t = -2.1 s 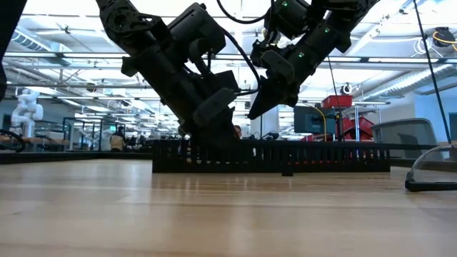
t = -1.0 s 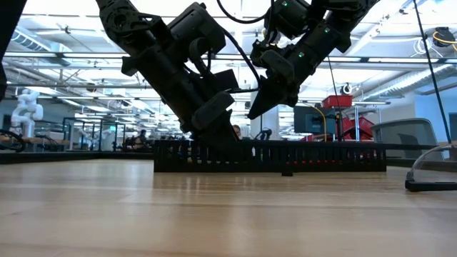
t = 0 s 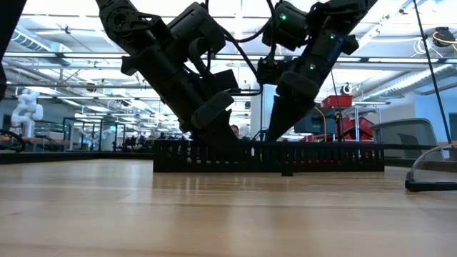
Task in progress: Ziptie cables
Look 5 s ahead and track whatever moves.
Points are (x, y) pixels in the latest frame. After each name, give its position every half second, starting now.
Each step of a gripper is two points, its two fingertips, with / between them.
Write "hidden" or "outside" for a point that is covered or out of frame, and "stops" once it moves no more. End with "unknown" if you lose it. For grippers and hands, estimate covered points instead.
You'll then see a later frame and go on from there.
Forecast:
black slotted cable duct: (268, 156) (268, 156) (267, 156) (261, 156) stops
long black duct cover: (332, 145) (331, 145) (330, 145) (321, 145) stops
robot's left gripper: (229, 156)/(239, 158) (230, 156)/(239, 158) (229, 156)/(239, 157) (205, 163)/(214, 163) (204, 165)/(214, 163) (206, 163)/(217, 161) (217, 152)/(233, 151) (219, 150)/(230, 152) stops
robot's right gripper: (271, 145)/(271, 145) (249, 155)/(249, 155) (244, 152)/(244, 152) (241, 151)/(241, 151) (238, 137)/(238, 137) (236, 122)/(236, 122) (251, 129)/(251, 129) (250, 129)/(250, 129) (249, 127)/(249, 127) (276, 121)/(276, 121) (272, 138)/(272, 138)

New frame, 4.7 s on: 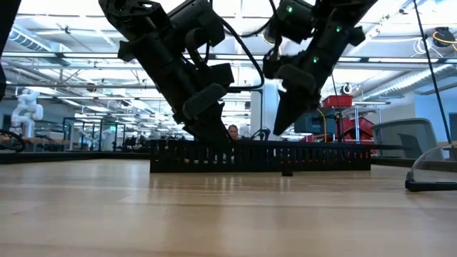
black slotted cable duct: (261, 156) (258, 156) (249, 156) (242, 156) stops
long black duct cover: (319, 145) (317, 145) (310, 144) stops
red and black cable bundle: (236, 145) (233, 145) (225, 144) (218, 141) (215, 138) stops
robot's left gripper: (221, 149)/(230, 151) (221, 150)/(229, 152) (216, 152)/(223, 155) (197, 146)/(203, 147) (202, 136)/(209, 137) (203, 112)/(208, 112) (196, 112)/(200, 112) (181, 123)/(182, 124) (189, 128)/(195, 127) (201, 140)/(210, 140) (205, 128)/(213, 124)
robot's right gripper: (275, 131)/(275, 131) (258, 153)/(258, 153) (228, 159)/(228, 159) (226, 159)/(226, 159) (224, 157)/(224, 157) (221, 153)/(221, 153) (217, 122)/(217, 122) (247, 110)/(247, 110) (263, 122)/(263, 122) stops

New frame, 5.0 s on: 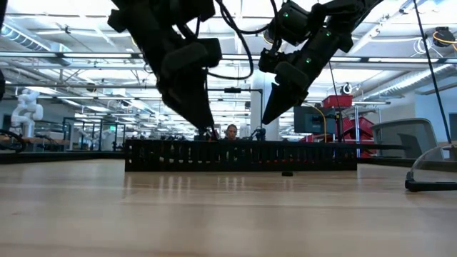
black slotted cable duct: (241, 156) (241, 156) (241, 156) (241, 156) (245, 154) stops
red and black cable bundle: (216, 138) (216, 138) (216, 138) (216, 138) (221, 136) (225, 135) stops
robot's left gripper: (205, 128)/(213, 124) (201, 134)/(208, 132) (201, 149)/(212, 147) (204, 160)/(213, 161) (207, 157)/(211, 159) (216, 152)/(222, 153) stops
robot's right gripper: (263, 122)/(263, 122) (262, 122)/(262, 122) (262, 122)/(262, 122) (262, 121)/(262, 121) (262, 121)/(262, 121) (262, 121)/(262, 121) (276, 136)/(276, 136) (262, 131)/(262, 131) (276, 139)/(276, 139) (265, 133)/(265, 133) (284, 113)/(284, 113)

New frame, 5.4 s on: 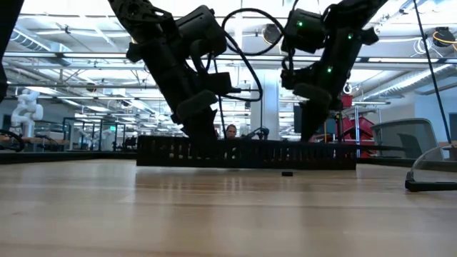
red and black cable bundle: (226, 137) (220, 142) (219, 142) (218, 142) (217, 143) (216, 143) stops
robot's left gripper: (215, 152)/(220, 154) (212, 153)/(218, 156) (211, 154)/(216, 156) (208, 153)/(216, 155) (198, 130)/(205, 131) (195, 143)/(198, 146) (192, 153)/(201, 148) (197, 156)/(205, 153) (203, 156)/(208, 156) (197, 160)/(201, 160) (200, 158)/(204, 159)
robot's right gripper: (304, 140)/(304, 140) (270, 153)/(270, 153) (251, 153)/(251, 153) (250, 153)/(250, 153) (250, 153)/(250, 153) (249, 152)/(249, 152) (247, 151)/(247, 151) stops

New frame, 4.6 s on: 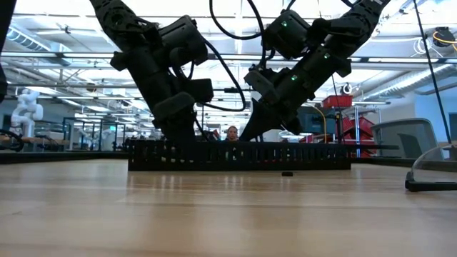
long black duct cover: (301, 145) (300, 145) (301, 145) (303, 145) (305, 145) (305, 145) (300, 145) (281, 144) (272, 144) stops
robot's right gripper: (245, 149)/(245, 149) (245, 149)/(245, 149) (245, 149)/(245, 149) (245, 149)/(245, 149) (237, 134)/(237, 134) (261, 120)/(261, 120) (283, 140)/(283, 140) (248, 156)/(248, 156) (216, 118)/(216, 118) (250, 101)/(250, 101) (284, 135)/(284, 135)

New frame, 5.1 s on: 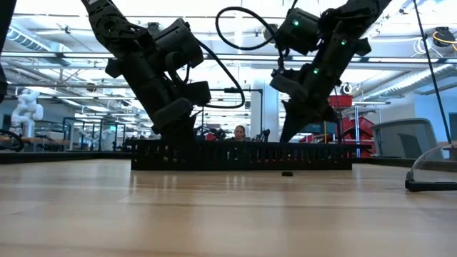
robot's left gripper: (199, 161)/(203, 162) (198, 162)/(202, 163) (199, 162)/(202, 163) (201, 161)/(206, 161) (199, 141)/(201, 139) (168, 137)/(164, 131) (163, 142)/(167, 140) (161, 164)/(161, 164) (160, 163)/(161, 166) (149, 170)/(147, 173) (150, 165)/(147, 168)
robot's right gripper: (283, 141)/(283, 141) (253, 157)/(253, 157) (235, 144)/(235, 144) (235, 142)/(235, 142) stops

